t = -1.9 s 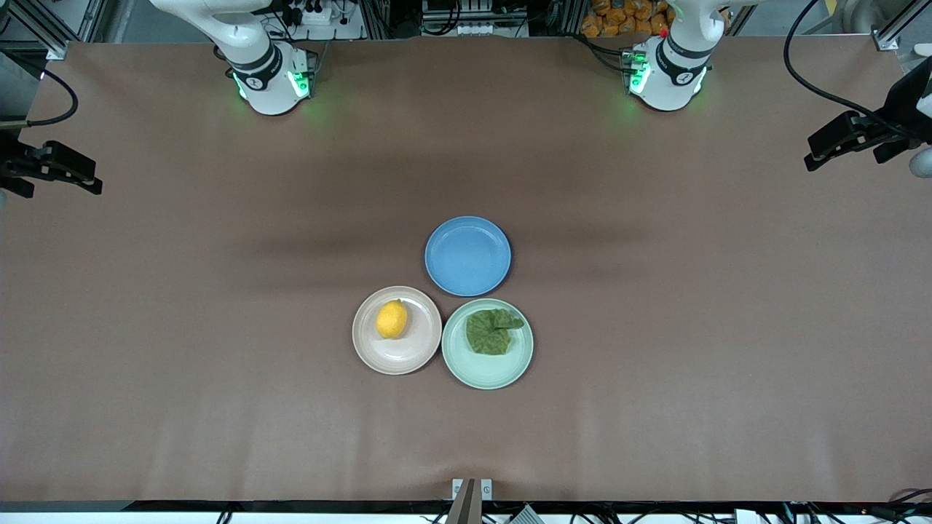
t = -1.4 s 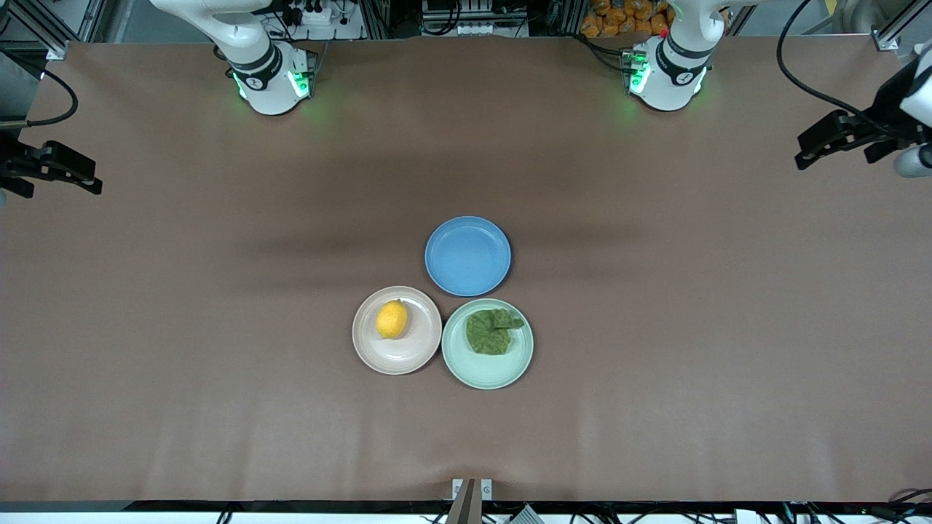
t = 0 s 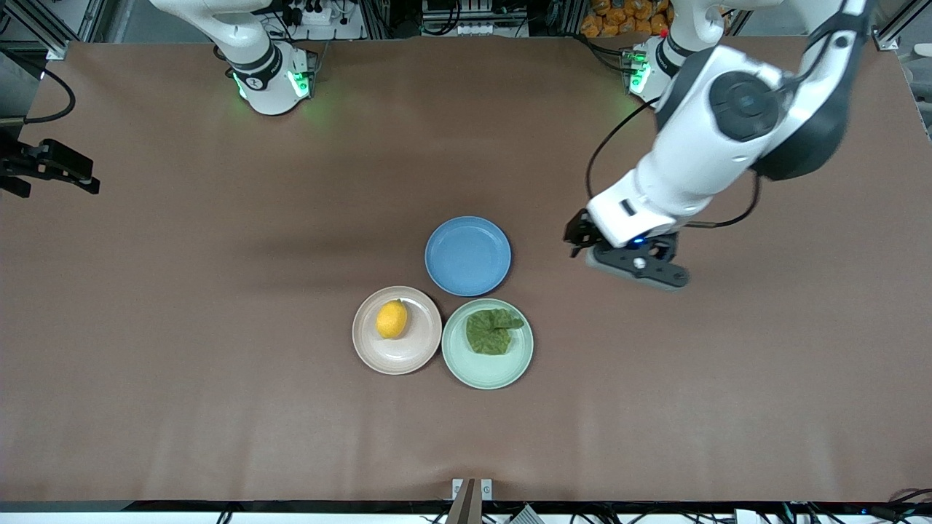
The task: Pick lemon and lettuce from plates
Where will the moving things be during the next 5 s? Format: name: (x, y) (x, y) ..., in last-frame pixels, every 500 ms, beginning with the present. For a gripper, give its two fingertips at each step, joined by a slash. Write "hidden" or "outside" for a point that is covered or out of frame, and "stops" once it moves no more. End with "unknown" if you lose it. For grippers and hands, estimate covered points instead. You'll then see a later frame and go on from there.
green lettuce leaf: (492, 330) (492, 330) (492, 330) (492, 330) (492, 330) (492, 331) (491, 331) (491, 332) (495, 336) (503, 343) (559, 345)
robot's left gripper: (575, 254)/(627, 270) (528, 269)/(575, 287) (490, 297)/(531, 317) (492, 308)/(529, 328) (496, 317)/(532, 336) (494, 321)/(529, 340) (491, 322)/(526, 341) (480, 318)/(513, 335) (492, 326)/(511, 336) (497, 334)/(499, 335) (556, 331)/(558, 331)
robot's right gripper: (33, 192)/(96, 188) (31, 191)/(95, 188) (31, 191)/(95, 187) (31, 191)/(95, 187) (41, 192)/(105, 187) (106, 217)/(164, 213) (177, 244)/(229, 243) (252, 270)/(300, 278) (324, 293)/(365, 304) (365, 305)/(401, 319) (377, 309)/(412, 323)

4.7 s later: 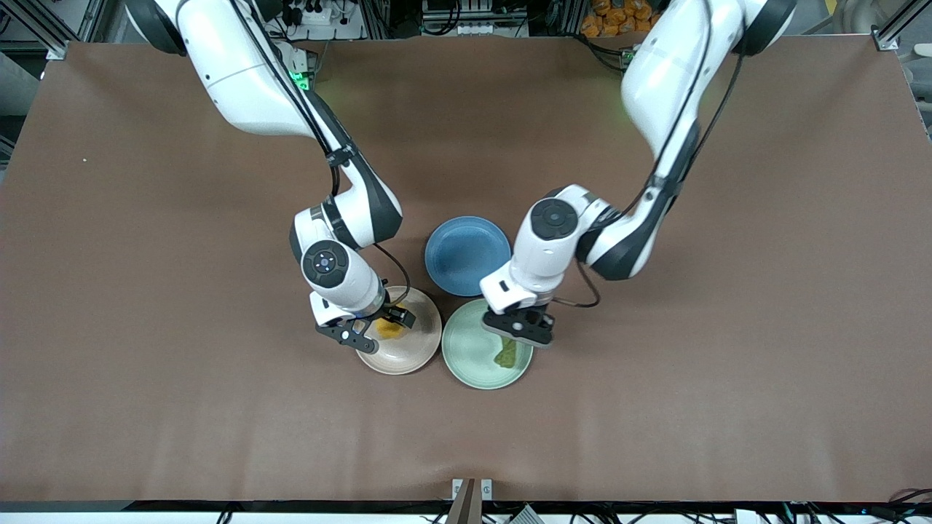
yellow lemon: (392, 319) (391, 323) (389, 326) (367, 330) (307, 333) (249, 336) (223, 331) (221, 328) (220, 325) stops
green lettuce leaf: (507, 346) (610, 344) (680, 346) (696, 348) stops
robot's left gripper: (512, 335)/(514, 336) (615, 333)/(617, 333) (686, 337)/(687, 337) (700, 337)/(702, 337) (692, 345)/(722, 345) (739, 339)/(792, 336) (774, 297)/(833, 292) (798, 262)/(859, 255) (805, 205)/(865, 197) (794, 183)/(856, 177) (793, 177)/(856, 172)
robot's right gripper: (370, 309)/(405, 323) (381, 311)/(414, 325) (384, 315)/(409, 326) (369, 320)/(391, 329) (302, 326)/(327, 331) (242, 334)/(267, 333) (217, 326)/(242, 323) (211, 318)/(235, 314) (196, 318)/(234, 311) (163, 308)/(205, 301) (137, 275)/(181, 273)

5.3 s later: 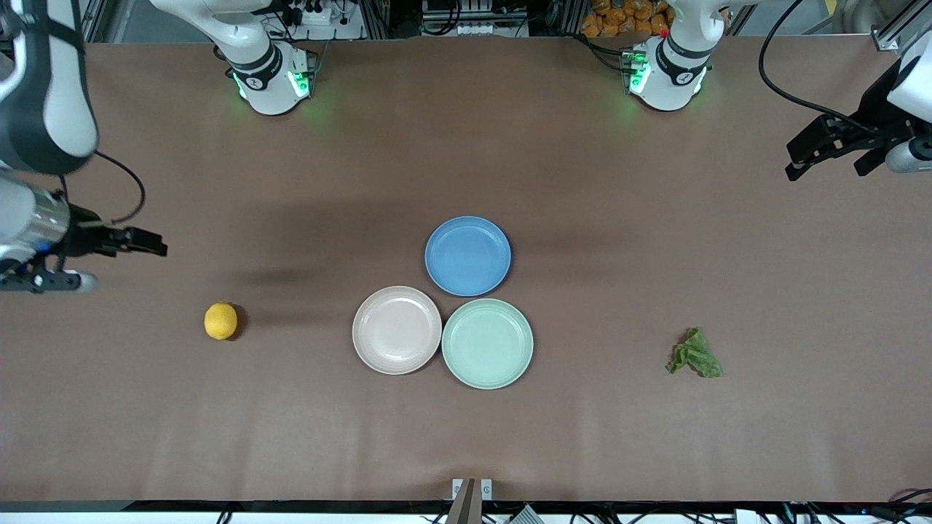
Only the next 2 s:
robot's right gripper: (117, 251)/(163, 250) (74, 214)/(127, 213) (51, 187)/(108, 186) (45, 185)/(103, 185) (48, 180)/(109, 179)

